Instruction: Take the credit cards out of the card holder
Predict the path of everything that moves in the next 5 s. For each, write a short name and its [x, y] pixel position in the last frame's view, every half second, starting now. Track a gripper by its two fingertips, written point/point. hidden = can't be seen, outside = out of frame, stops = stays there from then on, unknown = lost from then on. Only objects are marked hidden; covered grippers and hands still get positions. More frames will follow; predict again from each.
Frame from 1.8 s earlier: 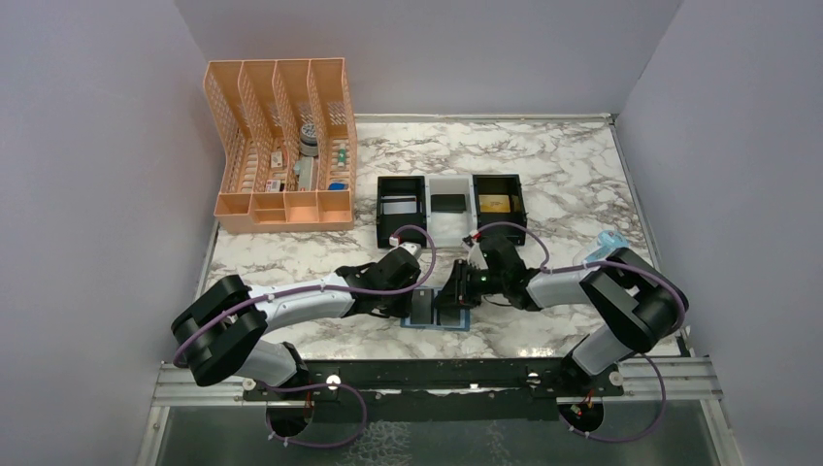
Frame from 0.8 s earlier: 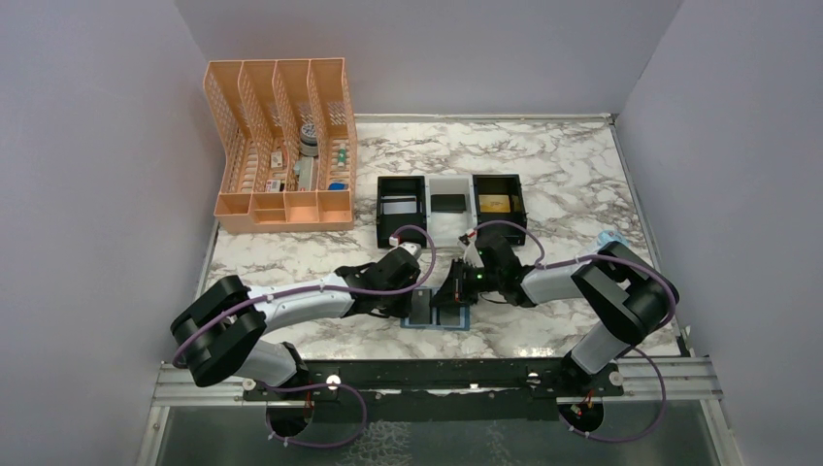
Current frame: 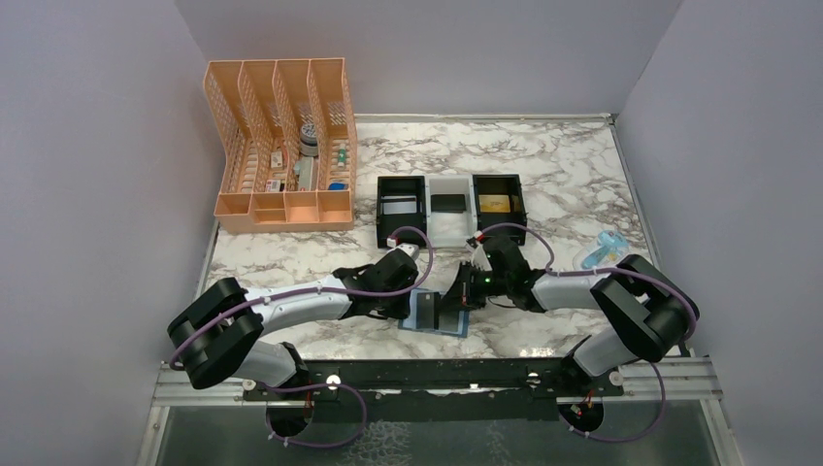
black credit card: [427, 310] [427, 310] [427, 310] [430, 309] [432, 307] [433, 306] [432, 306] [431, 306] [432, 306] [438, 298] [454, 280]
robot's left gripper: [405, 310]/[409, 311] [407, 304]/[415, 306] [423, 301]/[430, 303] [416, 308]/[419, 309] [415, 308]/[418, 309] [412, 307]/[419, 308] [421, 300]/[431, 303] [418, 312]/[421, 313] [418, 312]/[421, 312] [417, 311]/[420, 311] [411, 300]/[428, 304]
robot's right gripper: [438, 305]/[439, 305] [439, 305]/[439, 305] [438, 305]/[439, 306] [436, 304]/[438, 304] [433, 305]/[434, 305] [441, 302]/[442, 302] [438, 301]/[439, 302] [437, 302]/[438, 303] [430, 308]/[432, 309] [438, 301]/[439, 301] [448, 288]/[449, 288]

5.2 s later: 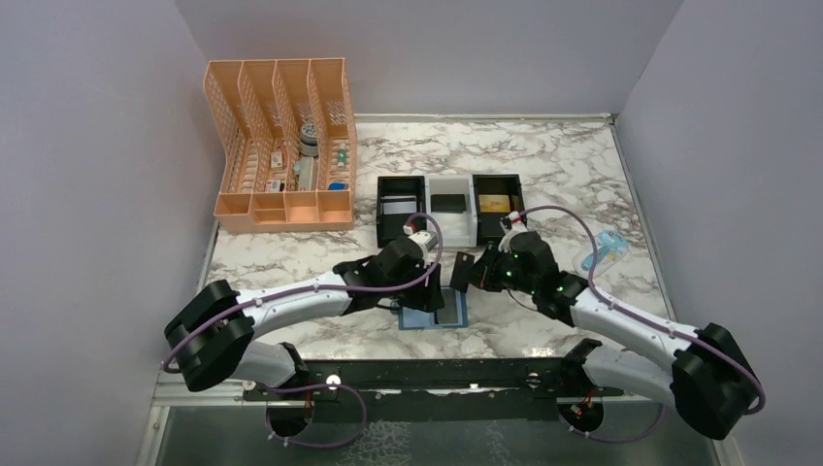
black credit card: [462, 272] [478, 265] [490, 241] [495, 203] [451, 193] [445, 200] hidden hidden hidden hidden hidden
robot's left gripper: [426, 299]/[443, 304] [422, 308]/[435, 311] [404, 285]/[434, 295] [335, 242]/[374, 242] [316, 249]/[356, 248] stops
robot's right gripper: [462, 274]/[463, 274] [478, 267]/[479, 267] [490, 243]/[491, 243] [496, 206]/[497, 206] [450, 193]/[451, 192] [452, 197]/[453, 196] [456, 194]/[457, 193] [453, 195]/[454, 193] [451, 200]/[452, 197] stops

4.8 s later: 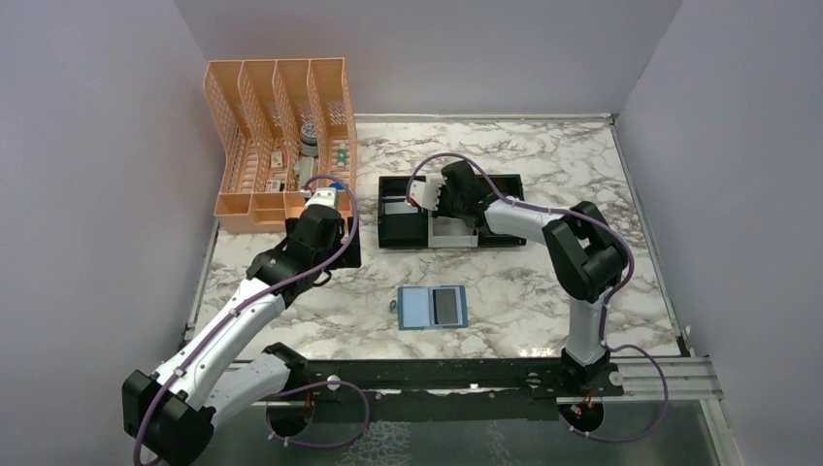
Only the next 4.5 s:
robot's left gripper: [315, 249]/[354, 249] [315, 249]/[355, 249] [315, 249]/[354, 249] [318, 250]/[355, 250] [319, 249]/[357, 250] [319, 249]/[357, 250] [319, 248]/[357, 249] [321, 248]/[360, 250] [407, 275]/[428, 281] [431, 296]/[447, 298]
robot's right gripper: [450, 200]/[450, 199] [448, 199]/[449, 197] [448, 201]/[449, 197] [449, 207]/[451, 195] [447, 210]/[450, 195] [442, 206]/[447, 190] [455, 196]/[468, 190] [457, 233]/[481, 225] [457, 269]/[470, 267] [461, 294]/[467, 294]

